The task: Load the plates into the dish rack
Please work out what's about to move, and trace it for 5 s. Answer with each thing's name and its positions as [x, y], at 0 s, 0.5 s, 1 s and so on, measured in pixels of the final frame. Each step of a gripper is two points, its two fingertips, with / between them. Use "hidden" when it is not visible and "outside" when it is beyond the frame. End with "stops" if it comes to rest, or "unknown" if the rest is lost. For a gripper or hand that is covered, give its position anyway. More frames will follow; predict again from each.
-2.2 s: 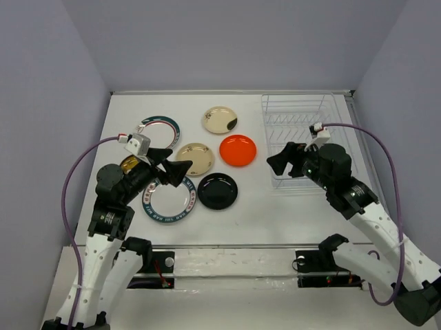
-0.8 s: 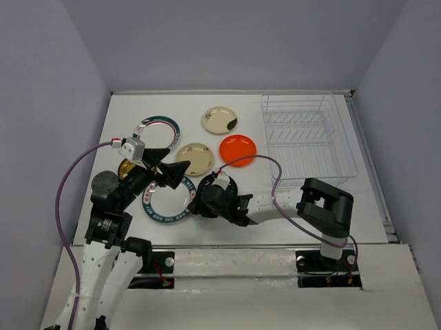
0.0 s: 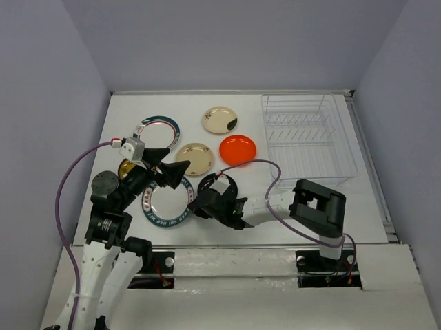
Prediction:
white plate with lettered green rim: [168, 202] [234, 154] [327, 96] [339, 104] [333, 110] [329, 116] stops
black plate: [218, 191] [218, 191] [218, 191] [218, 191] [218, 191] [218, 191] [218, 191] [218, 191] [217, 192] [219, 187] [257, 151]
robot's left gripper: [170, 149]/[189, 160] [162, 145]/[183, 155] [170, 151]/[189, 163] [170, 154]/[190, 169] [171, 156]/[191, 171] [171, 154]/[190, 166] [157, 151]/[180, 155] [137, 154]/[161, 149] [142, 151]/[166, 148] stops
robot's right gripper: [189, 205]/[190, 205] [236, 149]/[237, 149] [359, 111]/[359, 111] [354, 108]/[354, 108] [351, 108]/[352, 108] [339, 118]/[349, 118] [285, 94]/[295, 94] [225, 172]/[236, 171] [231, 190]/[240, 190] [231, 188]/[231, 188] [273, 133]/[273, 133]

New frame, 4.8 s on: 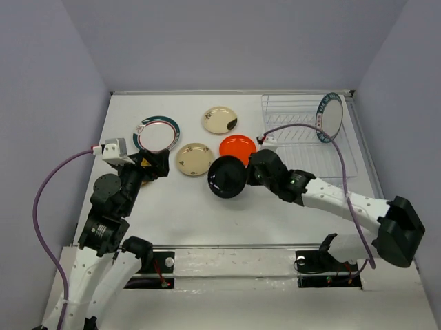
black plate: [227, 177] [318, 98] [315, 106] [314, 115] [318, 124] stops
beige floral plate: [195, 159] [195, 159] [195, 159] [195, 159] [195, 159] [195, 159] [195, 159] [196, 159] [200, 158] [204, 155] [214, 164]
robot's left gripper: [144, 152]/[167, 149] [146, 152]/[169, 151] [147, 152]/[171, 152] [149, 152]/[172, 152] [163, 155]/[181, 153] [169, 165]/[184, 159] [169, 169]/[184, 160] [176, 168]/[183, 163] [182, 163]/[182, 163] [183, 158]/[183, 158] [193, 162]/[193, 162]
robot's right gripper: [245, 171]/[246, 171] [338, 98]/[339, 98] [336, 99]/[336, 99] [331, 107]/[331, 107] [316, 119]/[331, 117] [311, 108]/[333, 112] [287, 144]/[304, 145] [283, 149]/[299, 149] [277, 151]/[292, 151] [235, 165]/[249, 162] [229, 158]/[233, 158]

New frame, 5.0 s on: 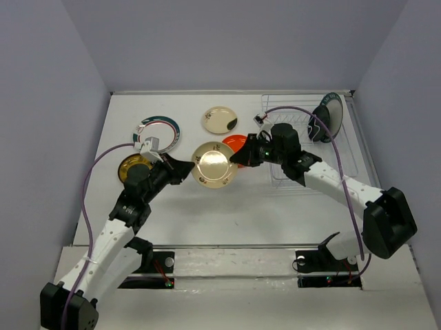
beige floral plate: [214, 165] [286, 108] hidden hidden [311, 124] [311, 124] hidden hidden hidden hidden [311, 124]
yellow patterned plate with brown rim: [137, 170] [137, 170] [137, 170] [137, 170] [137, 170] [137, 170] [137, 170] [139, 166] [163, 164] [191, 159] [230, 147]
robot's left gripper: [193, 162]/[193, 162] [178, 157]/[195, 156] [179, 160]/[195, 157] [179, 161]/[195, 156] [156, 162]/[170, 150] [118, 182]/[127, 165] [124, 188]/[129, 176] [129, 179]/[129, 179] [128, 170]/[128, 170] [181, 158]/[181, 158] [188, 158]/[201, 158]
robot's right gripper: [231, 158]/[231, 158] [303, 109]/[303, 109] [339, 105]/[339, 105] [330, 106]/[331, 106] [315, 116]/[328, 116] [305, 102]/[328, 105] [272, 128]/[293, 127] [265, 129]/[284, 128] [244, 141]/[260, 137] [219, 155]/[233, 151] [227, 145]/[228, 145]

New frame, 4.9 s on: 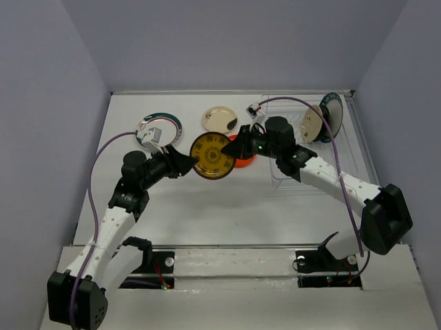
yellow patterned plate with brown rim: [213, 155] [300, 111] hidden hidden [304, 124] stops
orange plate: [238, 151] [238, 151] [238, 151] [238, 151] [238, 151] [238, 151] [240, 149] [225, 155] [230, 159] [288, 102] hidden
robot's left gripper: [190, 159]/[197, 158] [177, 153]/[195, 157] [181, 160]/[200, 164] [184, 165]/[203, 166] [192, 167]/[210, 164] [211, 152]/[223, 148] [225, 146]/[225, 146] [205, 153]/[205, 153] [204, 159]/[208, 158] [198, 163]/[215, 160] [201, 153]/[218, 146]
robot's right gripper: [223, 149]/[223, 149] [310, 109]/[311, 109] [320, 106]/[321, 106] [312, 116]/[313, 116] [299, 115]/[320, 114] [275, 132]/[295, 133] [265, 143]/[282, 143] [244, 155]/[260, 151] [241, 155]/[241, 155] [305, 101]/[306, 101] [318, 102]/[318, 102]

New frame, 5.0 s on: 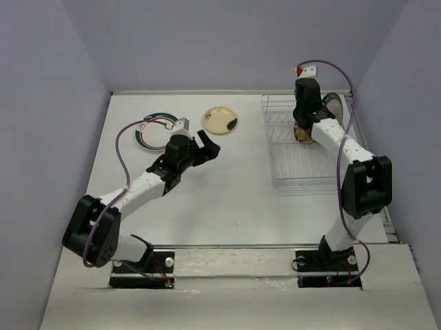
cream plate with dark patch: [220, 120] [220, 120] [218, 122] [215, 125] [212, 127] [210, 129] [210, 130] [212, 131] [214, 131] [217, 133] [221, 134]
robot's left gripper: [201, 153]/[218, 146] [199, 144]/[215, 135] [202, 135]/[213, 128] [207, 129]/[212, 126] [201, 132]/[213, 125] [199, 132]/[209, 126] [195, 136]/[207, 129] [189, 135]/[200, 128] [197, 136]/[197, 136] [195, 138]/[195, 138] [200, 136]/[201, 136]
robot's right gripper: [318, 102]/[318, 102] [313, 106]/[314, 106] [300, 111]/[320, 109] [282, 115]/[303, 114] [279, 117]/[300, 117] [276, 120]/[296, 119] [274, 120]/[294, 118] [272, 120]/[292, 119] [266, 122]/[285, 120] [238, 133]/[257, 130] [238, 134]/[238, 134]

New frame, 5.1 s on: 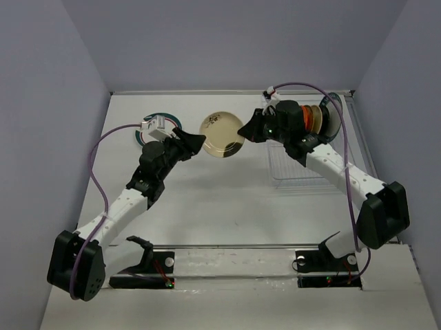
cream plate with dark patch: [222, 134] [288, 108] hidden [289, 124] stops
white plate with green and red rings: [158, 132] [158, 132] [158, 132] [158, 132] [158, 133] [157, 136] [159, 134] [176, 128] [213, 119] [254, 110] [293, 102]
robot's left gripper: [195, 139]/[205, 135] [196, 141]/[210, 135] [176, 144]/[187, 132] [155, 156]/[163, 141] [150, 148]/[155, 136] [145, 147]/[151, 133] [148, 162]/[152, 150] [155, 146]/[155, 146] [193, 135]/[193, 135] [197, 143]/[197, 143] [180, 147]/[197, 150]
robot's right gripper: [240, 130]/[240, 130] [315, 104]/[315, 104] [310, 107]/[310, 107] [292, 117]/[310, 115] [286, 104]/[309, 104] [281, 109]/[304, 108] [277, 114]/[300, 113] [246, 124]/[266, 120] [230, 131]/[249, 128] [244, 123]/[244, 123] [313, 94]/[313, 94]

